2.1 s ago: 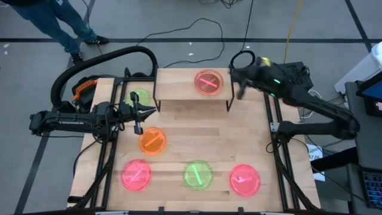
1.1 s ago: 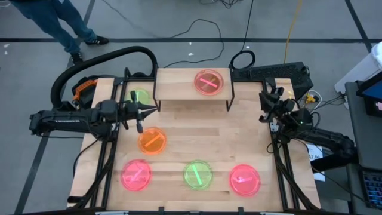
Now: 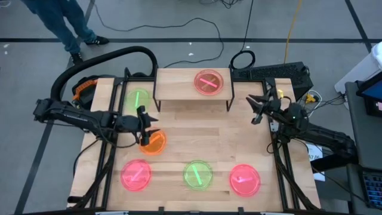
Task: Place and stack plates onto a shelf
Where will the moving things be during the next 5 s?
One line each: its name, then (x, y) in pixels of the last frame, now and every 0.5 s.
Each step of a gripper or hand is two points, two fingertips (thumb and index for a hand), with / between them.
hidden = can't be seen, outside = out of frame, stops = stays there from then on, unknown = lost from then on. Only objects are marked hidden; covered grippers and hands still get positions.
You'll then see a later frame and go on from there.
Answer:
orange plate: (152, 141) (152, 141) (152, 141) (152, 140) (158, 135) (180, 119) (203, 92) (211, 78) stops
hand on the left: outside outside outside outside outside outside (49, 4)/(47, 7) outside (45, 28)/(42, 32) (38, 62)/(37, 67) (60, 81)/(60, 86)
hand on the right: outside outside outside outside outside outside outside outside outside (68, 13)/(72, 15) (67, 42)/(74, 46)
robot's left gripper: (159, 121)/(160, 130) (161, 133)/(162, 142) (162, 142)/(164, 151) (158, 144)/(160, 152) (158, 145)/(158, 146) (180, 132)/(180, 132) (202, 106)/(202, 106) (206, 90)/(206, 90) stops
robot's right gripper: (247, 97)/(249, 95) (239, 108)/(240, 106) stops

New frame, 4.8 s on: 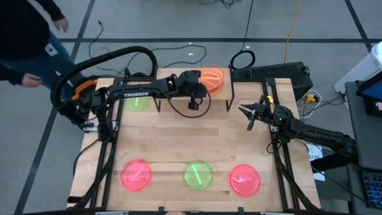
orange shop vacuum: (90, 100) (90, 100) (78, 105) (57, 116) (41, 128) (29, 161) (25, 166) stops
hand on the left: (41, 78)/(42, 83) (90, 84)/(87, 90) (72, 88)/(69, 94) (36, 95)/(33, 102) (7, 108)/(5, 114) outside outside outside outside outside outside
hand on the right: (59, 30)/(64, 32) (78, 59)/(89, 66) (54, 58)/(63, 63) (17, 56)/(25, 61) (1, 63)/(6, 66) (1, 84)/(5, 87) (1, 99)/(4, 103) (18, 106)/(15, 112) outside outside outside
robot's left gripper: (206, 89)/(206, 90) (206, 91)/(206, 91) (206, 90)/(206, 90) (207, 91)/(206, 92) (206, 86)/(205, 93) (201, 78)/(202, 89) (182, 94)/(181, 105) (183, 109)/(178, 119) (172, 99)/(167, 111) (164, 104)/(161, 114) (163, 106)/(160, 116)
robot's right gripper: (239, 109)/(240, 106) (239, 109)/(240, 106) (239, 109)/(240, 106) (239, 109)/(240, 106) (239, 109)/(240, 106) (239, 109)/(240, 106) (239, 109)/(240, 106) (239, 109)/(240, 106) (244, 101)/(245, 99) (241, 103)/(241, 101) (232, 121)/(232, 118)

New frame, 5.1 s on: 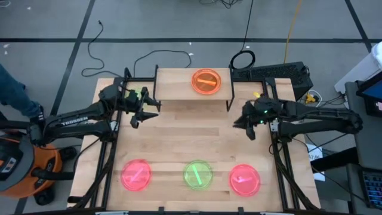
pink plate: (245, 180) (245, 180) (245, 180) (245, 180) (245, 180) (237, 177) (229, 174) (219, 158) (201, 121) (185, 84) (178, 74)
orange shop vacuum: (25, 166) (25, 166) (25, 162) (26, 155) stops
robot's left gripper: (161, 105)/(158, 115) (161, 106)/(158, 115) (161, 106)/(158, 116) (161, 106)/(159, 116) (161, 106)/(159, 116) (161, 106)/(159, 116) (161, 107)/(159, 116) (161, 107)/(158, 117) (159, 103)/(156, 113) (153, 92)/(152, 103) (153, 93)/(152, 103)
robot's right gripper: (233, 126)/(234, 123) (238, 150)/(238, 148) (239, 161)/(240, 155) (239, 168)/(239, 162) (241, 169)/(241, 163) (241, 166)/(241, 166) (229, 159)/(229, 159) (223, 146)/(223, 146) (208, 108)/(208, 108) (197, 69)/(197, 69) (187, 64)/(187, 64)

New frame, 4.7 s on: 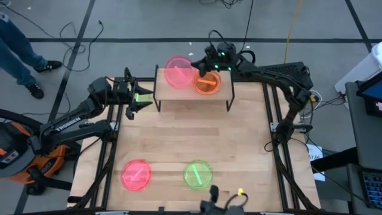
pink plate: (180, 72) (177, 76) (175, 80) (173, 84) stops
robot's left gripper: (153, 93)/(152, 103) (153, 93)/(152, 103) (153, 93)/(152, 103) (153, 93)/(152, 103) (153, 93)/(152, 103) (153, 93)/(152, 103) (153, 94)/(152, 103) (158, 106)/(157, 117) (156, 110)/(158, 119) (144, 102)/(150, 110) (139, 102)/(144, 108)
robot's right gripper: (192, 63)/(192, 63) (187, 65)/(187, 65) (187, 67)/(187, 67) (186, 68)/(187, 68) (188, 66)/(189, 64) (220, 79)/(220, 77) (244, 92)/(244, 90) (260, 95)/(260, 93) (272, 97)/(272, 95) stops

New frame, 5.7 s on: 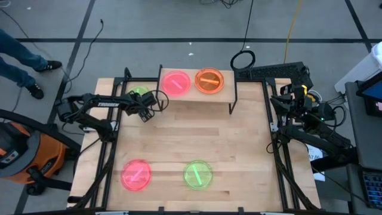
green plate: (138, 98) (138, 98) (137, 99) (139, 106) (135, 99) (152, 88) (171, 79) (182, 78) (181, 81) (177, 81) (175, 80)
robot's left gripper: (139, 103)/(144, 109) (138, 105)/(141, 109) (138, 109)/(138, 110) (143, 115)/(143, 115) (140, 112)/(140, 112) (150, 104)/(150, 104) (169, 92)/(169, 92) (177, 90)/(177, 90) (177, 92)/(177, 92) (172, 93)/(172, 93) (171, 92)/(171, 92)

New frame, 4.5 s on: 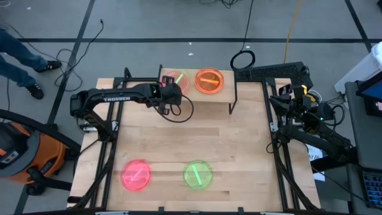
robot's left gripper: (172, 93)/(172, 93) (171, 92)/(171, 92) (172, 93)/(172, 94) (173, 89)/(173, 93) (172, 87)/(172, 91) (168, 96)/(169, 101) (172, 114)/(173, 119) (171, 115)/(171, 120) (167, 113)/(168, 118) stops
robot's right gripper: (271, 97)/(271, 95) (271, 97)/(271, 95) (271, 97)/(271, 95) (271, 97)/(271, 95) (271, 97)/(271, 95) (271, 97)/(271, 95) (279, 95)/(279, 93) (277, 95)/(276, 93) (242, 104)/(242, 102) (227, 117)/(227, 115) (220, 134)/(220, 132)

